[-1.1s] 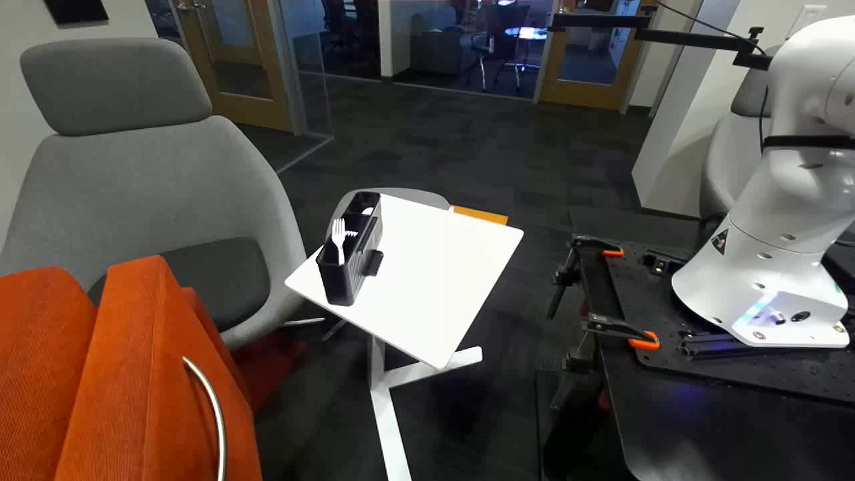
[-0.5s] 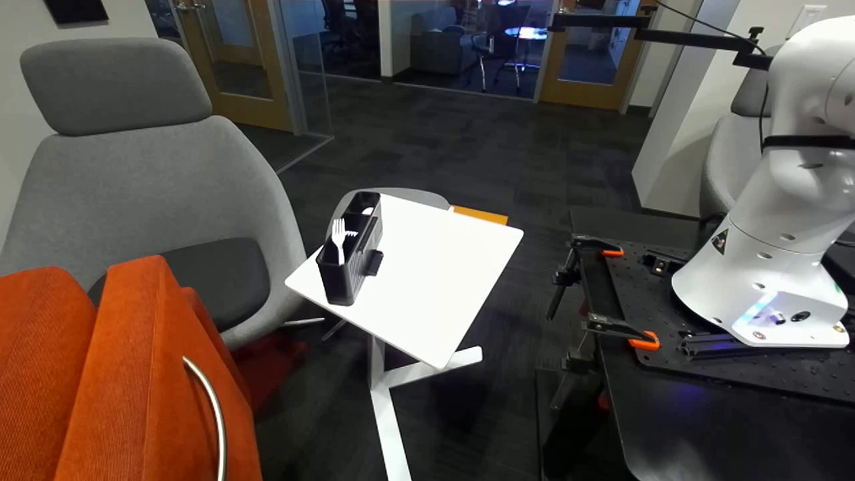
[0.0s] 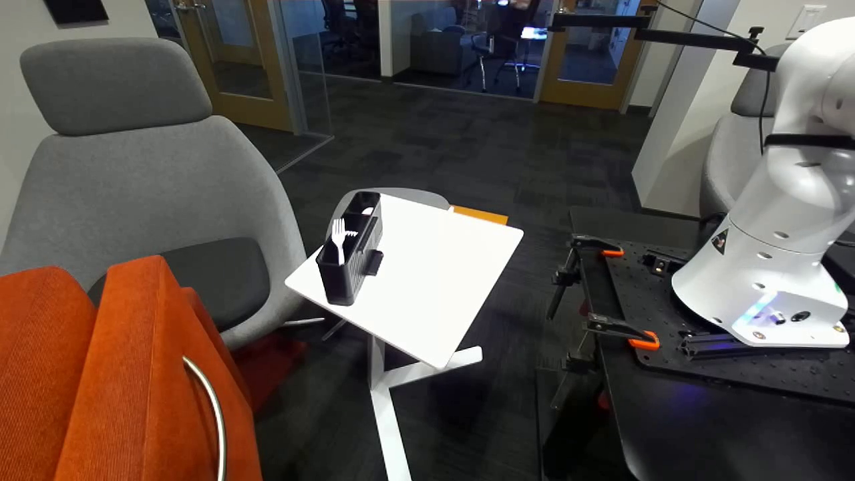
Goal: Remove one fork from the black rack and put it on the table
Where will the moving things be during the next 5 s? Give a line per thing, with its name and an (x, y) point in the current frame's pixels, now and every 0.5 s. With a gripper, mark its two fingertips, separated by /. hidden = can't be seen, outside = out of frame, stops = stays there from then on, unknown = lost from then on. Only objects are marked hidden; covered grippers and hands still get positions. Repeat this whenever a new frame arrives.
white plastic fork: (350, 251) (350, 251) (350, 251) (350, 251) (350, 251) (350, 251) (350, 251) (350, 251) (350, 251) (350, 251) (356, 228)
gripper: (517, 20)/(505, 35) (459, 84)/(441, 116) (454, 119)/(434, 153) (430, 132)/(415, 168) (372, 175)/(363, 211) (343, 211)/(337, 251) (345, 210)/(339, 249) (348, 208)/(342, 248) (356, 207)/(351, 243) (360, 221)/(358, 235) (361, 221)/(361, 222)

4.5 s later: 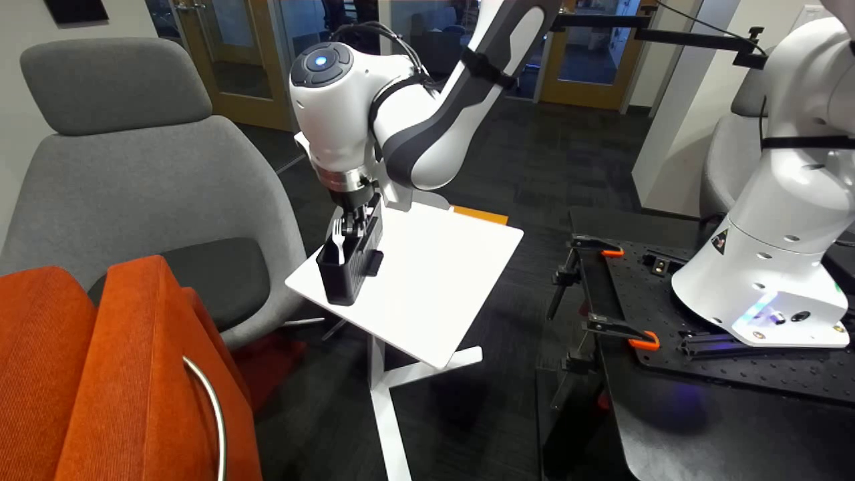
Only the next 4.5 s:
white plastic fork: (350, 251) (357, 226) (363, 201) (374, 171) (410, 154) (444, 174) (443, 210) (442, 247) (441, 269) (441, 270)
gripper: (360, 222)/(358, 234) (361, 220)/(361, 221) (372, 192)/(371, 193) (383, 143)/(383, 144) (424, 118)/(424, 120) (472, 155)/(471, 156) (469, 206)/(468, 207) (465, 257)/(464, 257) (461, 258)/(456, 261) (462, 246)/(448, 258)

